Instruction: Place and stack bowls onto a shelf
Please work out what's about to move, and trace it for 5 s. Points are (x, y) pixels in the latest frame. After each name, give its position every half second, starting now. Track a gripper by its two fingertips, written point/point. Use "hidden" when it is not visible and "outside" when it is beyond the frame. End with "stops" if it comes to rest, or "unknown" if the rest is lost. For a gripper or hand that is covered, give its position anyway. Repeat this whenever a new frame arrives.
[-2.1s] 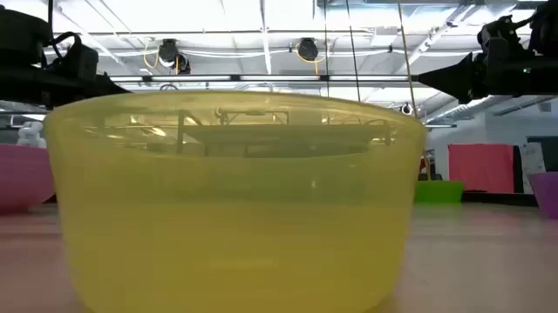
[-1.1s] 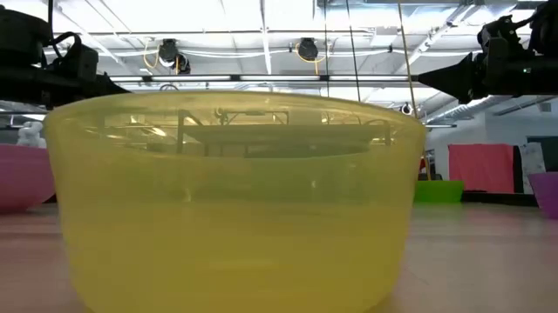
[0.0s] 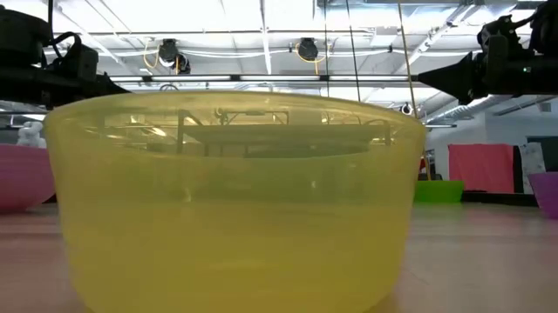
robot's right gripper: (418, 85)/(418, 85) (419, 77)/(419, 77) (432, 63)/(432, 63) (431, 40)/(431, 40) (424, 12)/(424, 12) (409, 29)/(411, 33) (384, 60)/(382, 65) (368, 66)/(365, 71) (354, 46)/(352, 54) (345, 63)/(345, 72) (357, 73)/(355, 80)

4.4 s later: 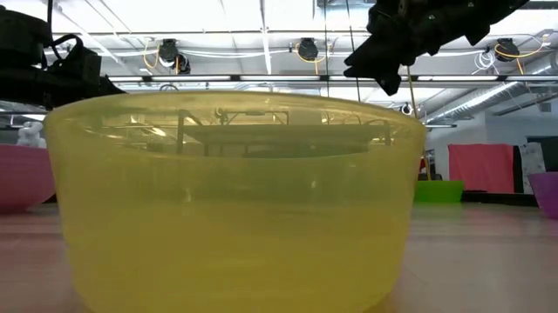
dark green bowl: (306, 177) (306, 177) (306, 177) (306, 177) (306, 177) (306, 177) (305, 177) (309, 177) (315, 164) (309, 133) (298, 88)
robot's right gripper: (347, 62)/(347, 72) (352, 69)/(350, 76) (355, 93)/(349, 98) (353, 119)/(344, 122) (353, 126)/(342, 127) (357, 141)/(346, 141) (354, 157)/(343, 156) (343, 163)/(335, 162) (336, 162)/(336, 162) (313, 124)/(313, 124) (304, 52)/(304, 52)

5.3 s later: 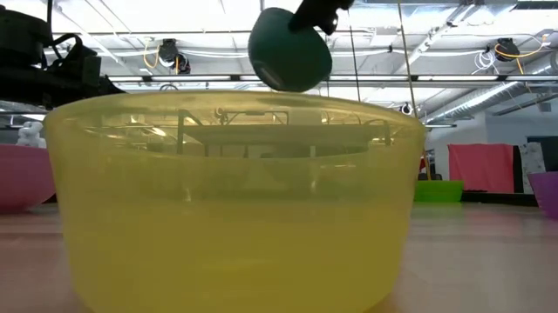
dark green bowl: (289, 50) (292, 59) (310, 75) (343, 99) (342, 105) (341, 109) stops
robot's left gripper: (149, 107)/(149, 106) (149, 106)/(149, 105) (149, 106)/(149, 105) (149, 106)/(149, 105) (149, 106)/(149, 105) (149, 106)/(149, 105) (149, 101)/(149, 99) (149, 82)/(149, 80) (143, 51)/(143, 50) (111, 19)/(111, 18) (113, 28)/(115, 13)
robot's right gripper: (296, 32)/(296, 32) (291, 48)/(291, 48) (320, 73)/(320, 73) (337, 85)/(337, 85) (340, 97)/(340, 97) (334, 95)/(335, 97) (327, 87)/(328, 90) (323, 48)/(324, 51) outside outside outside

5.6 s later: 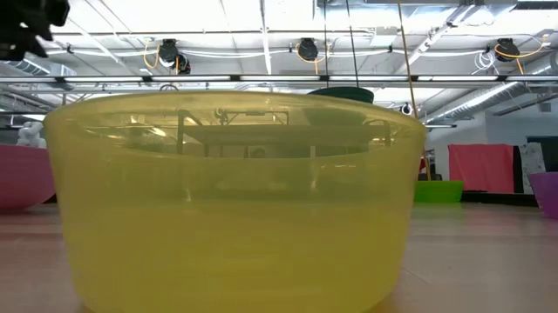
pink bowl: (5, 177) (5, 177) (5, 177) (5, 177) (5, 177) (5, 177) (5, 177) (6, 177) (26, 152) (66, 101) (120, 64)
robot's left gripper: (42, 58)/(47, 42) (34, 60)/(39, 44) (38, 75)/(45, 62) (69, 87)/(81, 76) (57, 107)/(72, 101) (44, 125)/(59, 122) (28, 147)/(41, 148) (10, 178)/(23, 179) outside (49, 127)/(49, 127) (163, 34)/(163, 33)

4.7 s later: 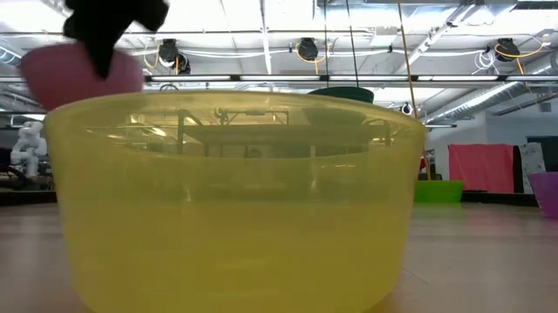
pink bowl: (82, 80) (146, 53) (210, 27) (274, 0) (276, 0) (273, 0) (272, 0) hidden (273, 0) hidden (279, 6)
robot's left gripper: (106, 77)/(106, 76) (187, 31)/(187, 31) (250, 26)/(250, 26) outside outside outside outside outside outside outside outside

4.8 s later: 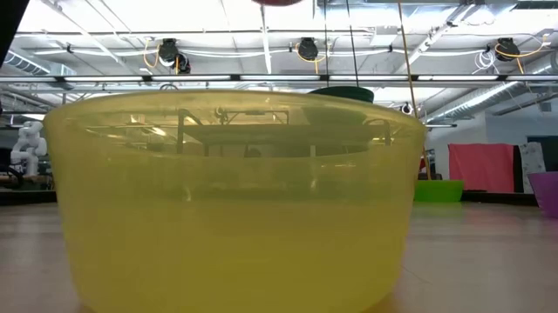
pink bowl: (276, 0) (283, 16) (295, 36) (327, 62) (342, 74) (340, 82) (337, 89) stops
robot's left gripper: outside outside outside outside outside outside outside outside (176, 8)/outside outside outside
robot's right gripper: outside outside (313, 25)/(313, 25) (334, 49)/(334, 49) (349, 64)/(349, 64) (347, 78)/(346, 79) (337, 68)/(335, 69) (347, 14)/(346, 14) outside outside outside

